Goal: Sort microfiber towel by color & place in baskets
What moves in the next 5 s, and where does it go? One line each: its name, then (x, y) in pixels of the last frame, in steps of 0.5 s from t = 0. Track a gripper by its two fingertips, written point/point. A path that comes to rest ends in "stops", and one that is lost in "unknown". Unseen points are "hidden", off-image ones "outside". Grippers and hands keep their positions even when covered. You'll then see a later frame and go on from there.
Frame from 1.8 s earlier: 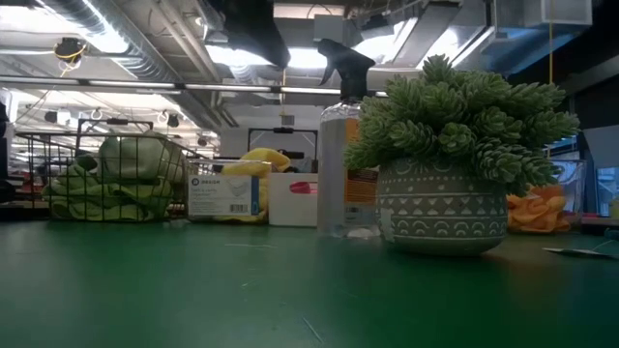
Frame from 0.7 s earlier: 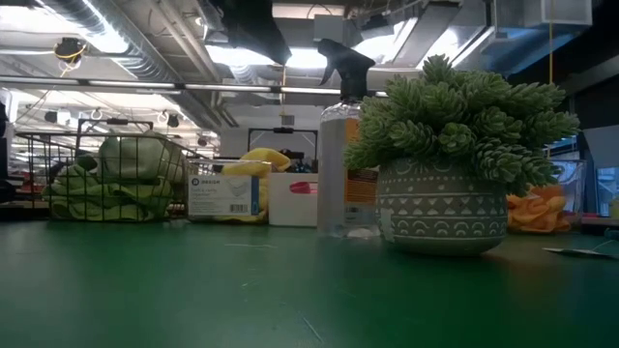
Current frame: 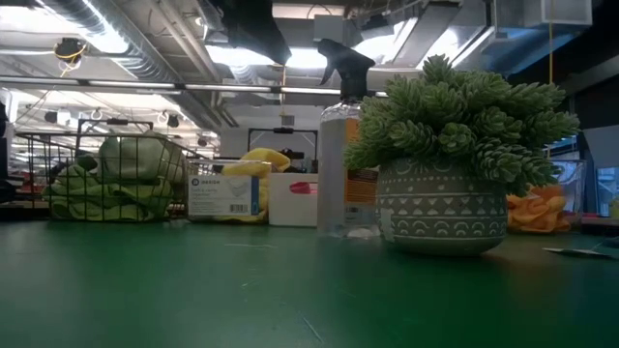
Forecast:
blue microfiber towel: (611, 246) (611, 246) (601, 248) (588, 249) (587, 197) (567, 117) (528, 61) (508, 46) (482, 50) (440, 65) (402, 102)
robot's left gripper: (287, 63)/(289, 59) (287, 63)/(289, 59) (279, 42)/(280, 38) outside outside (157, 47)/(151, 40) (164, 79)/(158, 72) (174, 86)/(168, 80) stops
robot's right gripper: outside outside outside outside outside outside outside outside outside outside (404, 28)/(404, 28)

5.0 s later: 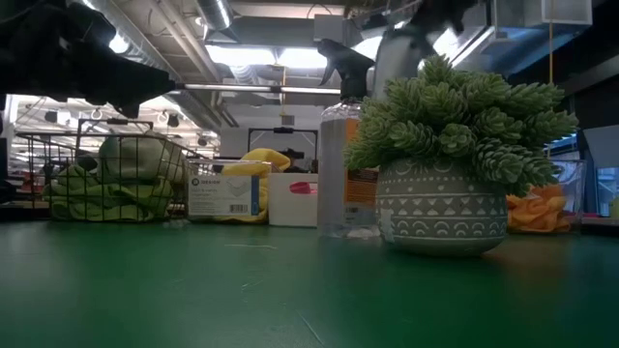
robot's right gripper: (404, 28)/(404, 28) (374, 88)/(374, 88) (369, 113)/(370, 113) (385, 157)/(385, 157) (402, 180)/(402, 181) (420, 186)/(420, 186) (414, 173)/(416, 174) (407, 124)/(410, 129) (370, 118)/(371, 125) (353, 156)/(353, 155) (353, 165)/(354, 165)

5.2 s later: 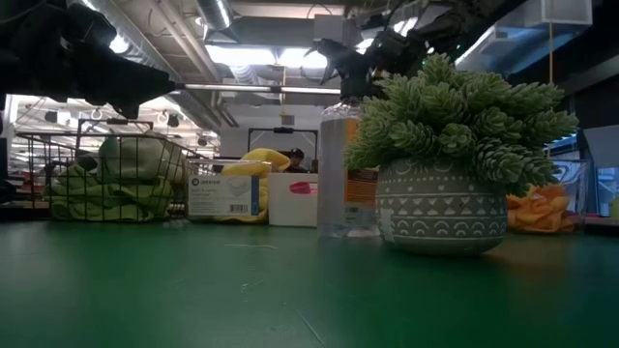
robot's left gripper: (174, 86)/(168, 79) (174, 86)/(168, 79) (174, 86)/(168, 79) (174, 86)/(168, 79) (174, 86)/(168, 78) (174, 86)/(168, 79) (174, 84)/(168, 77) (173, 73)/(167, 66) (165, 57)/(159, 51) stops
robot's right gripper: (358, 158)/(358, 158) (396, 125)/(396, 125) (409, 173)/(409, 173) (406, 175)/(407, 175) (409, 150)/(411, 150) (412, 93)/(412, 97) (453, 88)/(451, 96) (505, 48)/(500, 60) (544, 11)/(534, 28) (504, 46)/(493, 64) (483, 84)/(477, 98)

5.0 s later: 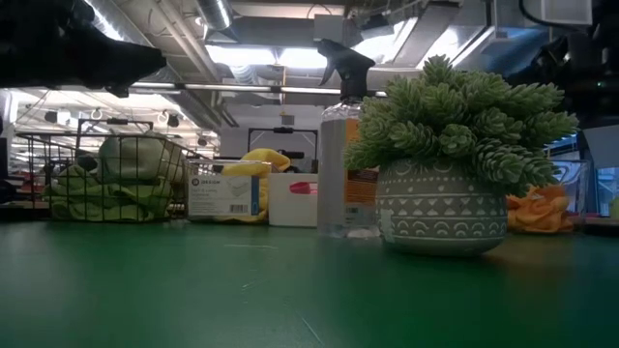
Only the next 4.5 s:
robot's right gripper: (483, 84)/(477, 98) (478, 93)/(474, 106) (481, 97)/(477, 108) (484, 97)/(478, 108) (485, 97)/(478, 108) (488, 85)/(481, 97) stops

